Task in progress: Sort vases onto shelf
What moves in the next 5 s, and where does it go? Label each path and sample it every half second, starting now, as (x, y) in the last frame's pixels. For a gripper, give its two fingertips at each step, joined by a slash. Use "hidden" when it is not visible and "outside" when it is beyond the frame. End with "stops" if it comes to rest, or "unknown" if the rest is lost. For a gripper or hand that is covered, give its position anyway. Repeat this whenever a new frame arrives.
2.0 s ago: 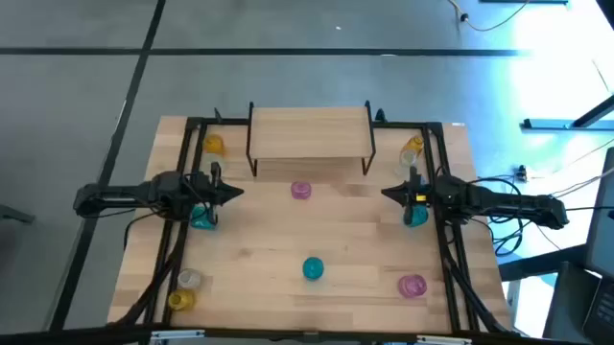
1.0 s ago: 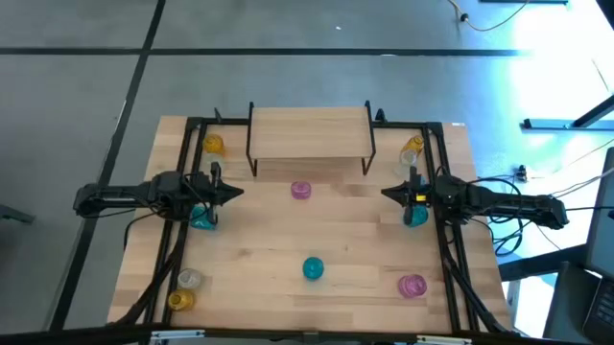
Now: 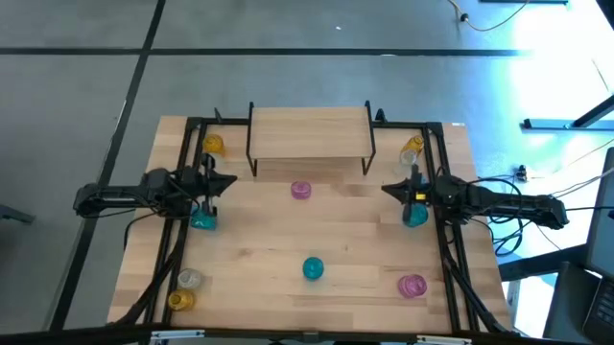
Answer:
robot's left gripper: (236, 177)/(236, 177) (235, 172)/(235, 172) (255, 176)/(255, 176) (278, 180)/(278, 180) (284, 180)/(284, 181) (284, 179)/(284, 184) (295, 176)/(297, 188) (301, 182)/(303, 193) stops
robot's right gripper: (383, 187)/(383, 187) (384, 177)/(384, 177) (371, 173)/(371, 173) (353, 168)/(353, 168) (352, 171)/(352, 171) (353, 168)/(353, 168) (352, 173)/(354, 161) (352, 165)/(357, 152) stops

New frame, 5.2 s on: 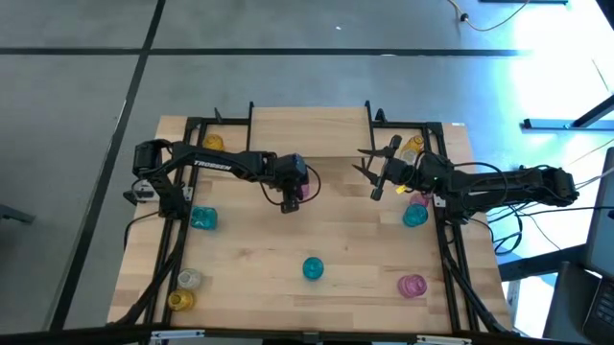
wide pink glass vase: (300, 190) (300, 190) (300, 191) (298, 186) (294, 171) (289, 155) (281, 136) (273, 118) (268, 108) stops
robot's left gripper: (300, 187)/(301, 194) (300, 189)/(301, 193) (300, 191)/(300, 192) (299, 190)/(299, 191) (296, 180)/(296, 182) (279, 144)/(279, 146) (262, 105)/(263, 107) (271, 104)/(272, 106) (266, 105)/(267, 107) stops

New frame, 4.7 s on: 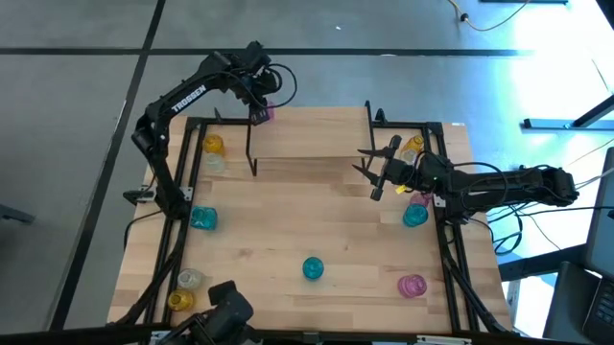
robot's left gripper: (265, 108)/(266, 110) (266, 108)/(268, 112) (265, 95)/(267, 101) (251, 115)/(254, 121) (261, 157)/(263, 164) (283, 187)/(284, 195) (282, 207)/(282, 214) stops
robot's right gripper: (352, 164)/(357, 151) (352, 164)/(357, 151) (352, 164)/(357, 151) (352, 164)/(357, 151) (352, 165)/(357, 152) (356, 169)/(360, 157) (398, 177)/(404, 168) (412, 181)/(421, 172) (418, 190)/(427, 182) (418, 200)/(427, 193) (418, 202)/(425, 196)

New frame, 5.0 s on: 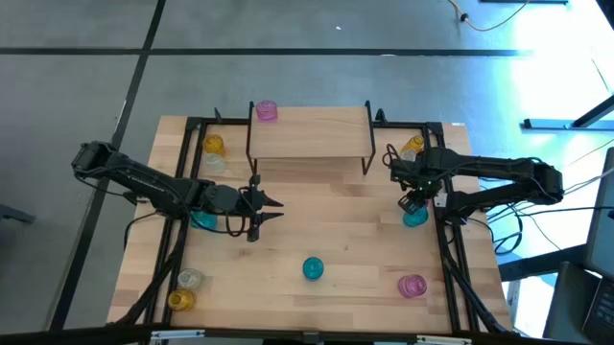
narrow-necked pink glass vase: (419, 200) (416, 198) (387, 187) (354, 200) hidden hidden hidden (335, 210) stops
robot's left gripper: (283, 206)/(283, 213) (283, 206)/(283, 213) (283, 205)/(283, 212) (283, 205)/(283, 212) (283, 205)/(283, 213) (283, 205)/(283, 213) (283, 205)/(283, 213) (283, 205)/(283, 212) (286, 194)/(287, 202) (293, 185)/(294, 197) (317, 184)/(319, 198)
robot's right gripper: (418, 202)/(425, 196) (420, 195)/(420, 195) (395, 183)/(395, 183) (363, 196)/(363, 195) (342, 202)/(342, 202) (340, 206)/(340, 206) (336, 210)/(335, 202) (342, 209)/(341, 199) (354, 207)/(353, 197) stops

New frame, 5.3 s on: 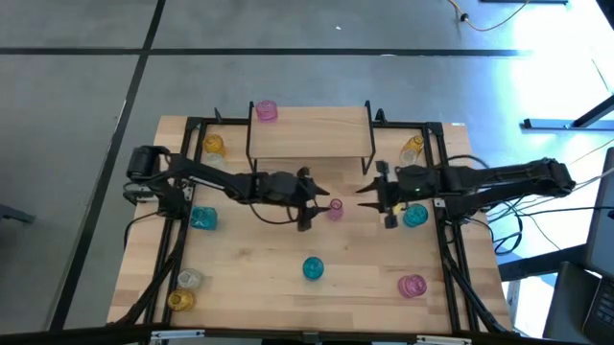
narrow-necked pink glass vase: (335, 210) (335, 210) (335, 210) (335, 210) (335, 211) (332, 206) (314, 187) (291, 157) (270, 125) stops
robot's left gripper: (329, 196)/(330, 209) (336, 198)/(338, 211) (337, 199)/(338, 212) (339, 201)/(340, 214) (339, 202)/(340, 212) (338, 200)/(338, 211) (317, 182)/(319, 193) (285, 140)/(289, 151) (267, 115)/(274, 123) (265, 111)/(272, 118) (264, 112)/(271, 119)

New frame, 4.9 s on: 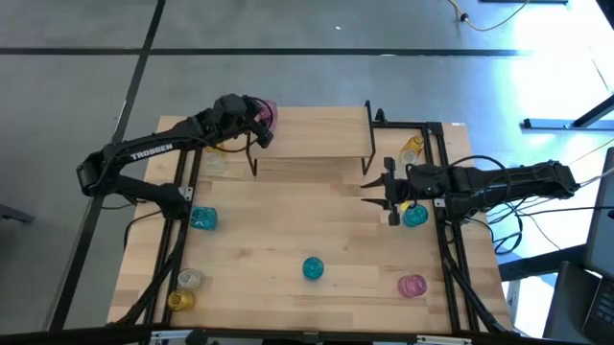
robot's left gripper: (264, 112)/(271, 119) (263, 113)/(271, 121) (264, 113)/(272, 121) (264, 112)/(272, 120) (263, 112)/(271, 120) (262, 104)/(274, 115) (273, 121)/(281, 136) (292, 168)/(295, 186) (302, 195)/(303, 213) (304, 200)/(305, 218) (304, 217)/(305, 235)
robot's right gripper: (361, 198)/(361, 188) (358, 199)/(358, 189) (358, 197)/(358, 187) (358, 197)/(358, 187) (358, 197)/(358, 187) (358, 197)/(357, 187) (358, 197)/(358, 187) (356, 203)/(355, 193) (367, 214)/(366, 205) (392, 236)/(392, 227) (418, 271)/(422, 262)

